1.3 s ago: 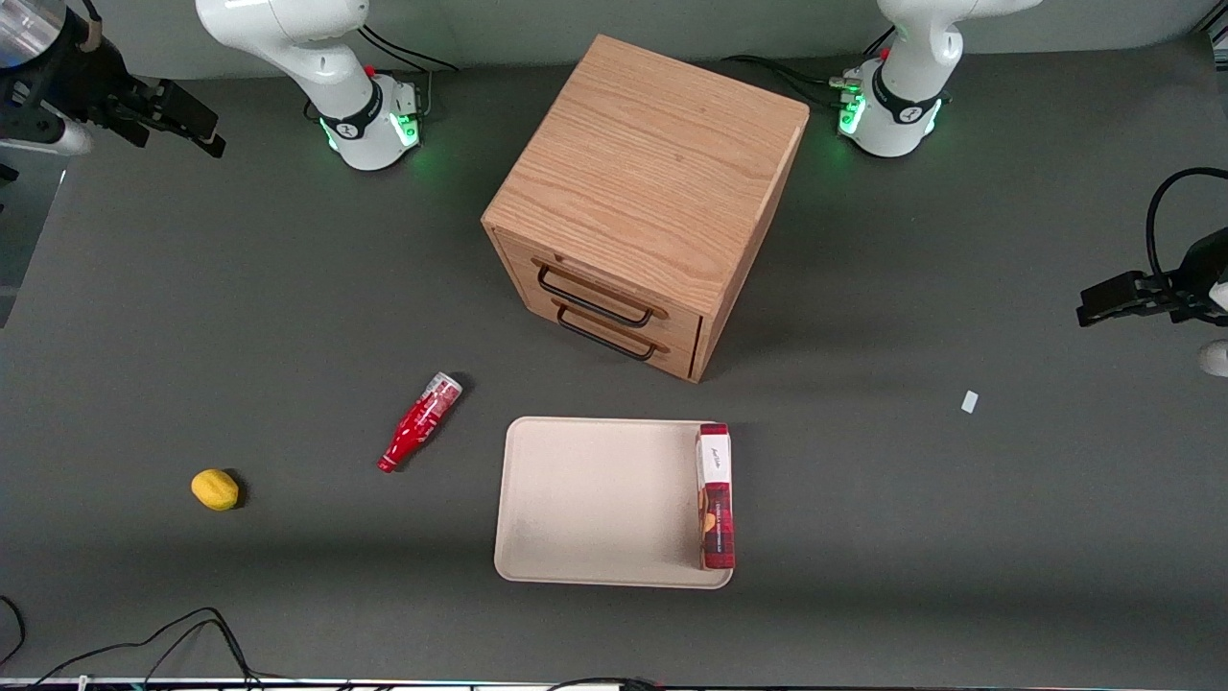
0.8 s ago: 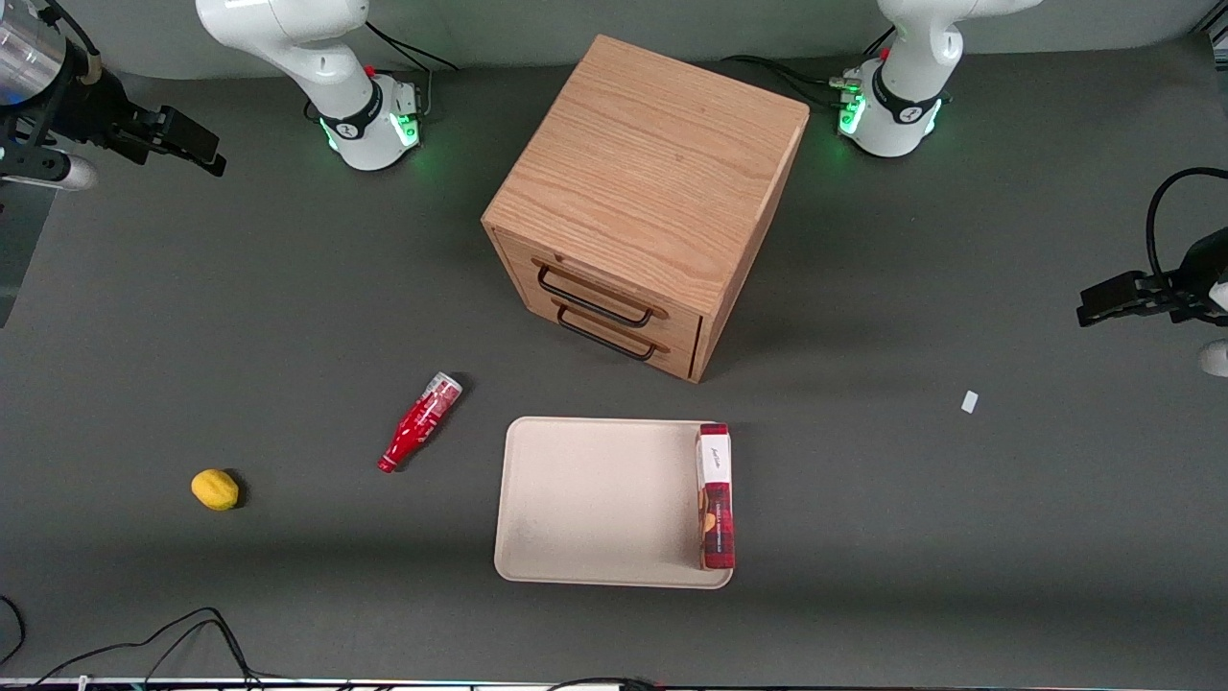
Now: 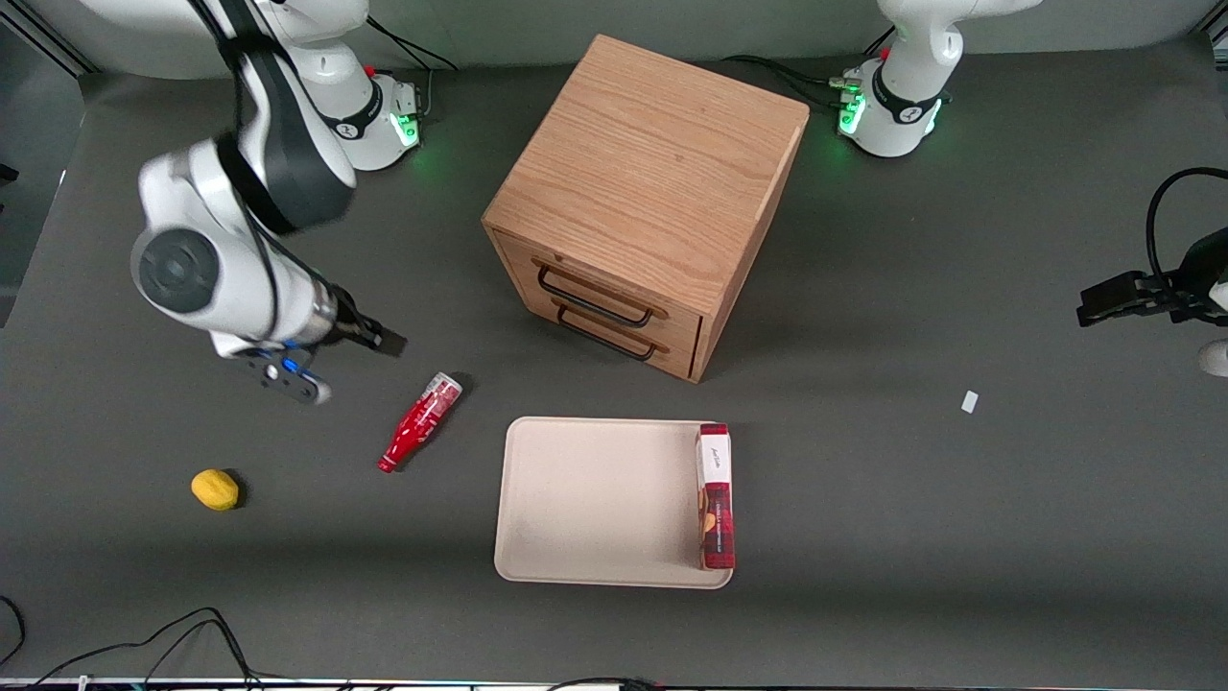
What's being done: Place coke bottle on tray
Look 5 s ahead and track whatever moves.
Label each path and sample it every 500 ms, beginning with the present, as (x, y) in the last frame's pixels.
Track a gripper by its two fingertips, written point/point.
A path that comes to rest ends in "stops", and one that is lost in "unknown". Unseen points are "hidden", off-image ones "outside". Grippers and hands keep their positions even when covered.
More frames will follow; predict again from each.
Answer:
red coke bottle: (422, 420) (422, 420) (422, 420) (409, 422) (390, 415) (432, 428) (515, 470) (512, 491) (515, 499) (525, 500) (531, 499)
gripper: (344, 315)/(397, 342) (400, 375)/(441, 404) (412, 401)/(450, 429) (418, 413)/(440, 429) (351, 403)/(383, 416) (442, 404)/(479, 410) (515, 461)/(544, 466) (502, 483)/(530, 486) (506, 485)/(534, 488) (493, 485)/(542, 491) (490, 491)/(540, 497)

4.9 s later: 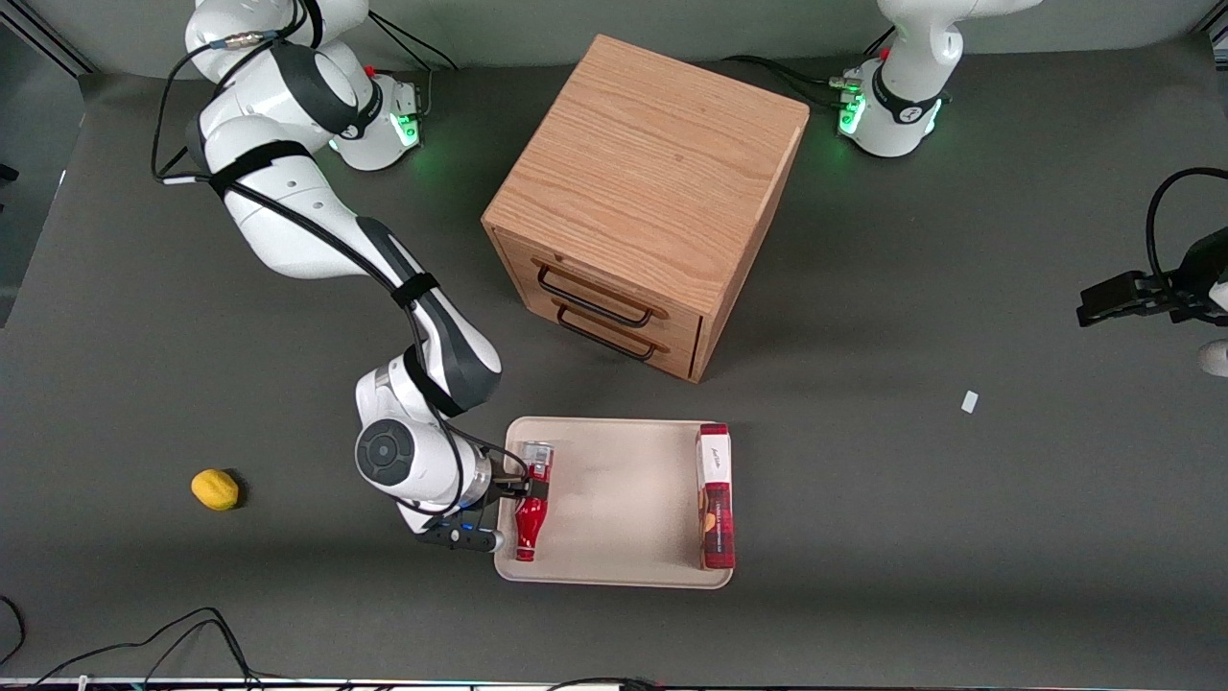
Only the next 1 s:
gripper: (492, 488)/(541, 494) (422, 459)/(485, 463) (219, 301)/(296, 314)

